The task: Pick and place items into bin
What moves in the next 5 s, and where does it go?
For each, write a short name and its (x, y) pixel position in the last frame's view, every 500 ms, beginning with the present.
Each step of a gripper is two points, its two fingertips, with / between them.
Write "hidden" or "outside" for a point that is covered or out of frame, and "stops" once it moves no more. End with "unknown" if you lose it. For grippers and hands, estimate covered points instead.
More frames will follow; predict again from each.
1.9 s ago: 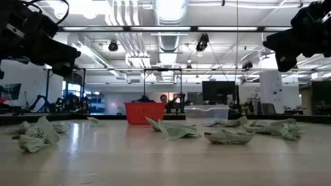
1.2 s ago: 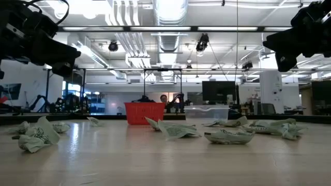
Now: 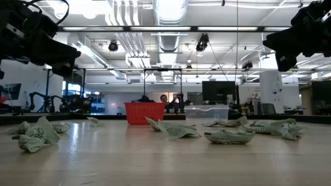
robot's left gripper: (78, 60)/(76, 58) (78, 60)/(76, 58) (78, 60)/(76, 58) (82, 13)/(79, 11) outside (97, 14)/(96, 12) (103, 41)/(101, 40) (97, 56)/(95, 54) (80, 73)/(78, 72) (74, 92)/(72, 93) (63, 99)/(59, 100)
robot's right gripper: (266, 40)/(263, 43) outside outside outside outside (277, 18)/(272, 21) (276, 22)/(271, 25) (272, 26)/(267, 29) (270, 28)/(266, 31) (270, 27)/(265, 30) (269, 26)/(264, 28)

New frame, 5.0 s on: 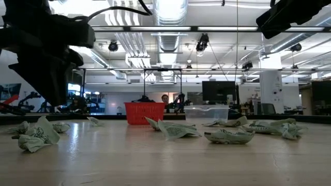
crumpled green paper wrapper: (60, 128) (60, 128) (60, 128) (61, 128) (62, 128) (77, 116) (114, 87) (142, 83) (148, 86) hidden hidden
robot's left gripper: (63, 99)/(59, 100) (63, 111)/(53, 113) (64, 112)/(54, 115) (64, 120)/(55, 123) (60, 123)/(53, 125) (64, 119)/(64, 119) (121, 80)/(121, 80) (143, 82)/(143, 82) (149, 85)/(149, 85) stops
robot's right gripper: (269, 26)/(264, 28) (270, 29)/(265, 32) (271, 38)/(267, 40) (270, 36)/(266, 38) (269, 34)/(264, 36) (269, 34)/(264, 36) (268, 33)/(264, 36) (267, 32)/(263, 35) (267, 33)/(263, 36) (267, 33)/(263, 36) (280, 66)/(274, 68)

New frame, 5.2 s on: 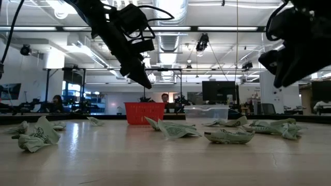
crumpled green paper wrapper: (277, 125) (277, 125) (277, 125) (277, 124) (271, 120) (248, 98) (224, 76) (218, 92) (212, 109) (209, 120) (209, 120)
robot's left gripper: (147, 85)/(147, 86) (147, 85)/(147, 86) (147, 85)/(148, 86) (148, 84)/(148, 86) (149, 81)/(149, 82) (146, 53)/(146, 53) (138, 47)/(138, 47) (136, 45)/(135, 45) (135, 46)/(134, 46) (92, 79)/(89, 81) (98, 94)/(96, 95)
robot's right gripper: (282, 87)/(277, 87) (281, 114)/(273, 111) (284, 128)/(272, 123) (282, 129)/(276, 127) (277, 124)/(277, 124) (247, 90)/(247, 90) (220, 77)/(220, 77) (208, 95)/(208, 95) (206, 99)/(205, 97) (208, 80)/(207, 78) (227, 44)/(220, 47)

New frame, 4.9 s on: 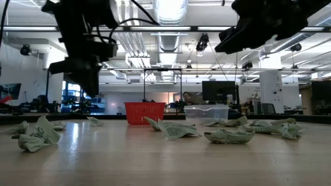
crumpled green paper wrapper: (95, 122) (95, 122) (95, 122) (94, 123) (93, 121) (96, 111) (131, 78) (146, 89) hidden hidden hidden
robot's left gripper: (96, 92)/(93, 93) (96, 105)/(93, 106) (94, 118)/(90, 118) (91, 120)/(87, 120) (90, 120)/(89, 120) (90, 111)/(90, 111) (126, 74)/(126, 74) (142, 88)/(142, 88) (147, 90)/(147, 90) (146, 90)/(145, 92) (147, 76)/(146, 79)
robot's right gripper: (222, 48)/(216, 50) (237, 41)/(230, 45) (237, 43)/(230, 46) (237, 43)/(231, 46) (236, 43)/(231, 46) (236, 44)/(232, 46) (236, 44)/(232, 46) (237, 46)/(233, 48) (238, 48)/(234, 50) (239, 61)/(236, 63) (273, 84)/(268, 85)

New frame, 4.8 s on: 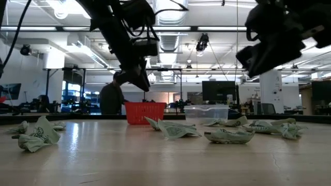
crumpled green paper wrapper: (288, 126) (288, 126) (288, 126) (288, 126) (287, 126) (280, 118) (267, 99) (253, 81) (225, 80) (211, 100) (208, 114)
robot's left gripper: (146, 85)/(145, 88) (146, 62)/(146, 65) (144, 58)/(144, 60) (143, 59)/(143, 61) (143, 59)/(143, 61) (143, 59)/(143, 61) (143, 59)/(142, 61) (142, 59)/(141, 61) (142, 59)/(141, 61) (141, 60)/(141, 62) (109, 74)/(106, 76)
robot's right gripper: (255, 75)/(251, 76) (292, 96)/(286, 97) (303, 103)/(298, 101) (301, 122)/(295, 119) (300, 120)/(289, 114) (287, 127)/(279, 120) (283, 120)/(283, 120) (255, 81)/(255, 81) (216, 77)/(216, 77) (206, 94)/(206, 93) (204, 89)/(204, 88)

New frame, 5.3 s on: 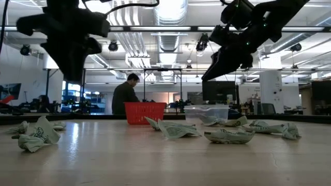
crumpled green paper wrapper: (58, 126) (58, 126) (58, 126) (58, 126) (59, 126) (62, 125) (71, 118) (98, 92) (136, 71) (147, 83) (147, 97)
robot's left gripper: (80, 78)/(74, 77) (60, 100)/(52, 101) (61, 109)/(54, 111) (59, 115)/(51, 117) (62, 119)/(54, 121) (63, 121)/(56, 123) (61, 122)/(61, 122) (94, 90)/(94, 90) (133, 61)/(133, 61) (142, 85)/(142, 85) (144, 86)/(144, 87)
robot's right gripper: (204, 80)/(202, 80) (211, 75)/(207, 76) (210, 73)/(207, 74) (214, 74)/(210, 75) (213, 75)/(211, 76) (213, 75)/(211, 76) (213, 75)/(211, 76) (214, 75)/(211, 76) (212, 76)/(210, 76) (213, 77)/(211, 77) (218, 80)/(215, 81)

